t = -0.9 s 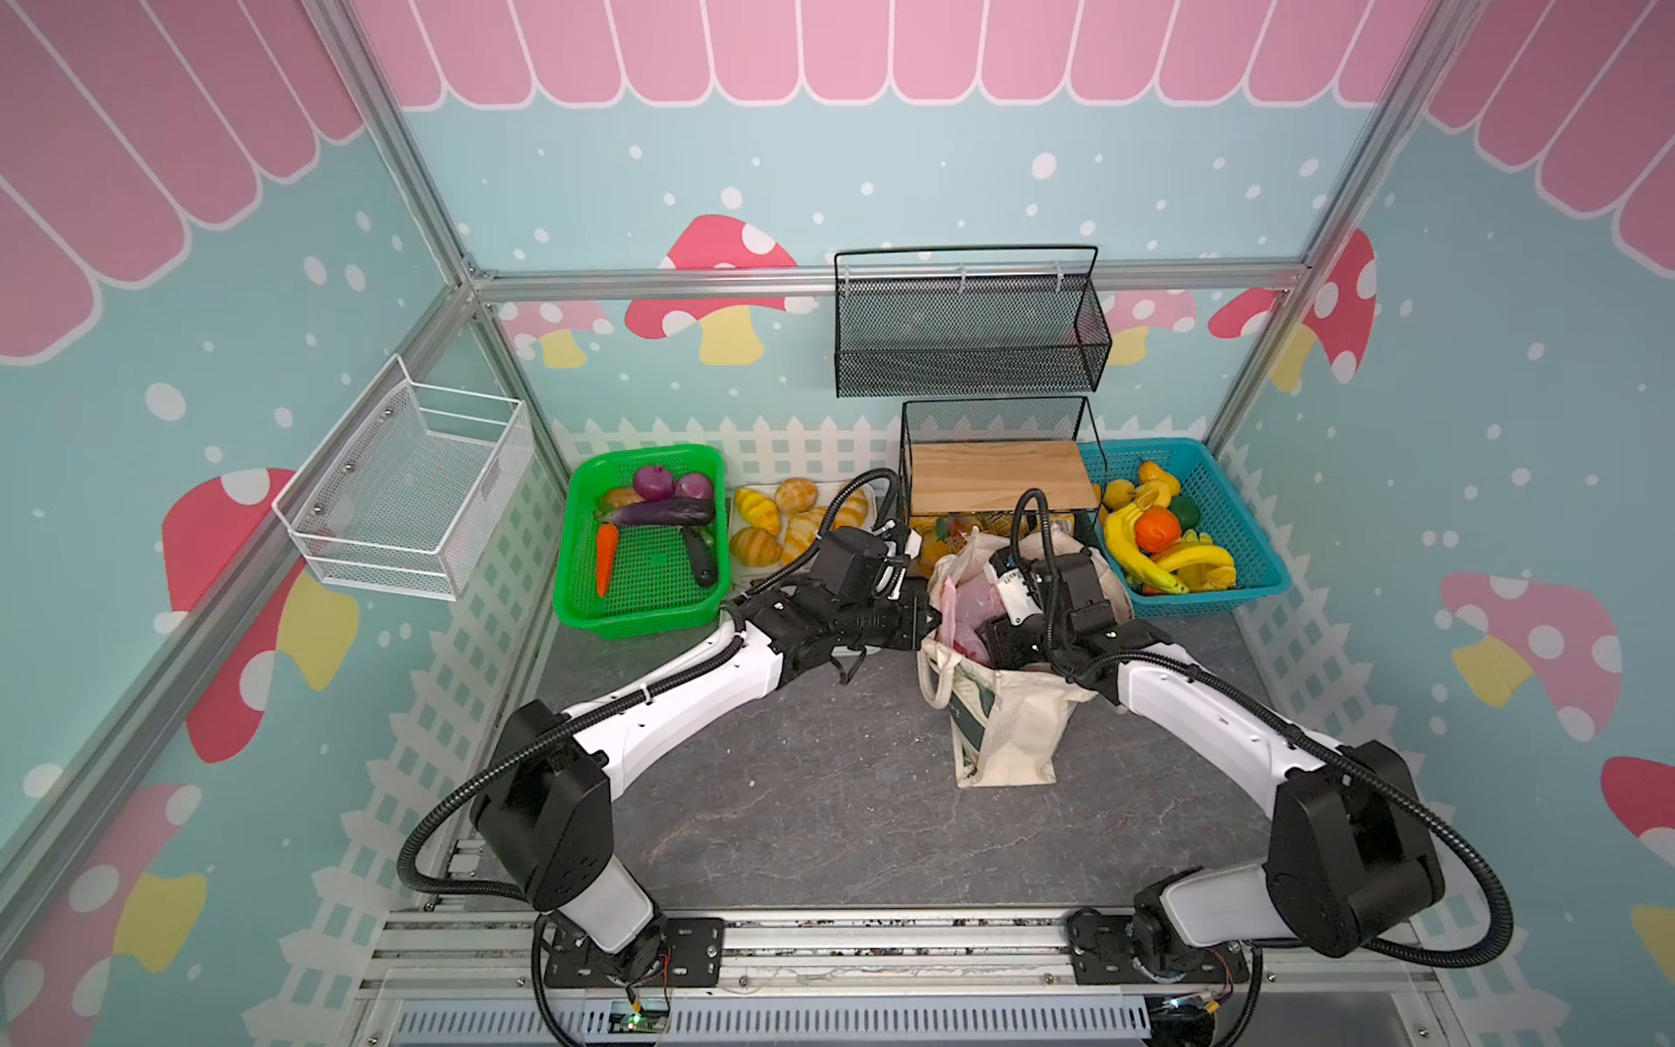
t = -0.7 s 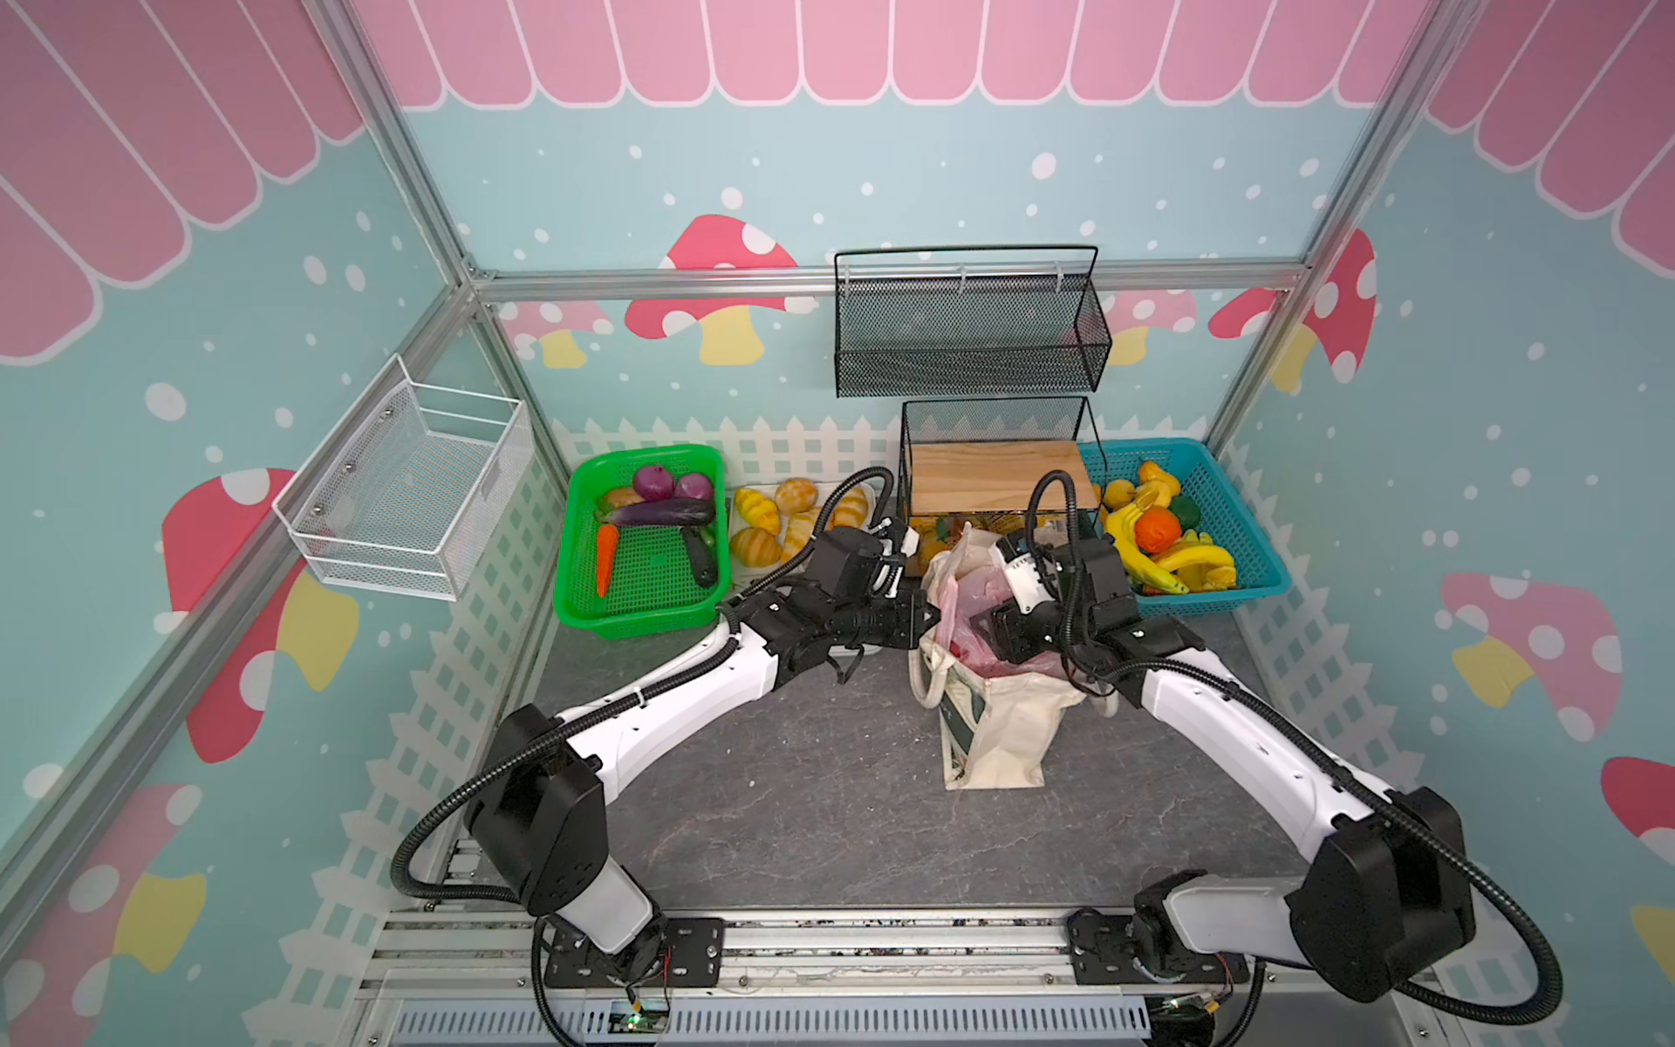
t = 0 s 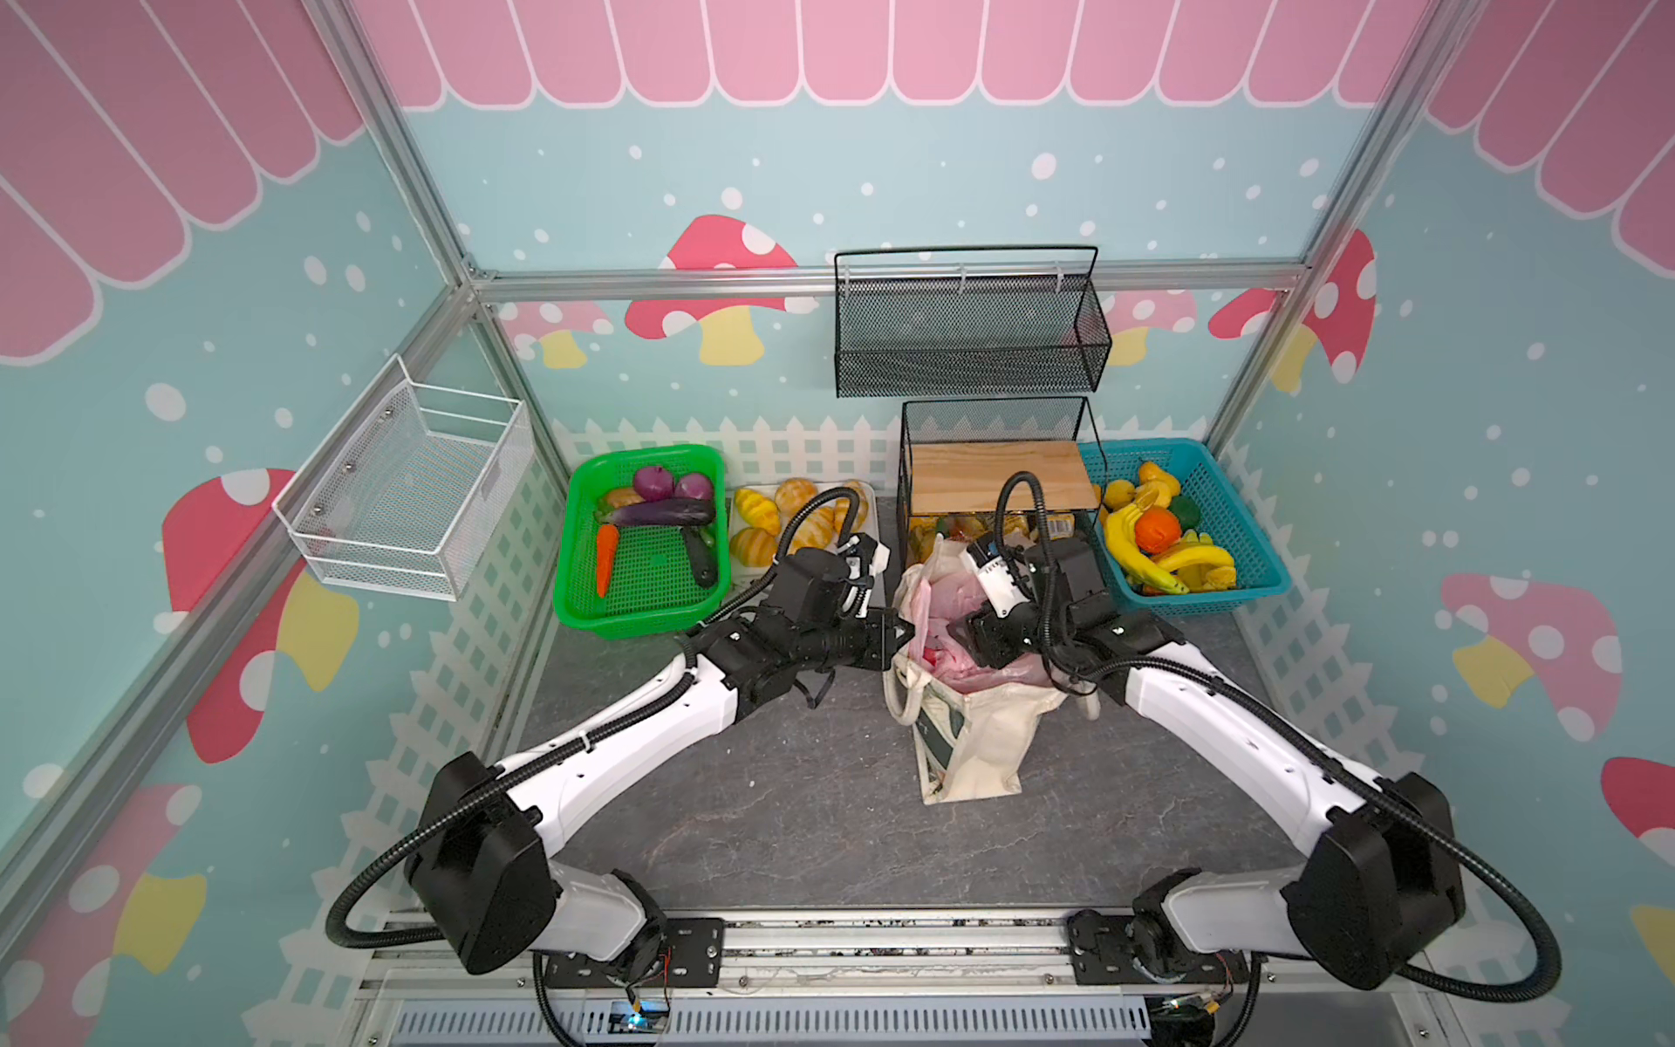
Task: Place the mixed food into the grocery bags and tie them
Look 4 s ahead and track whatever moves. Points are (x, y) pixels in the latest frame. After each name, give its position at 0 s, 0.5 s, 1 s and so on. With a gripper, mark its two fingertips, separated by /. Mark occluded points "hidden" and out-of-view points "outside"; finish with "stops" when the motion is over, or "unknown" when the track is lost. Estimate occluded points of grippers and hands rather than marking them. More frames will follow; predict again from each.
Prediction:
robot's left gripper: (912, 630)/(912, 630) (858, 624)/(876, 624) (758, 561)/(818, 558) (618, 628)/(683, 607) (628, 617)/(692, 605) (641, 623)/(703, 615) stops
robot's right gripper: (950, 629)/(982, 608) (995, 575)/(1046, 551) (1111, 555)/(1186, 557) (1097, 643)/(1166, 649) (1086, 630)/(1156, 630) (1085, 633)/(1153, 632) stops

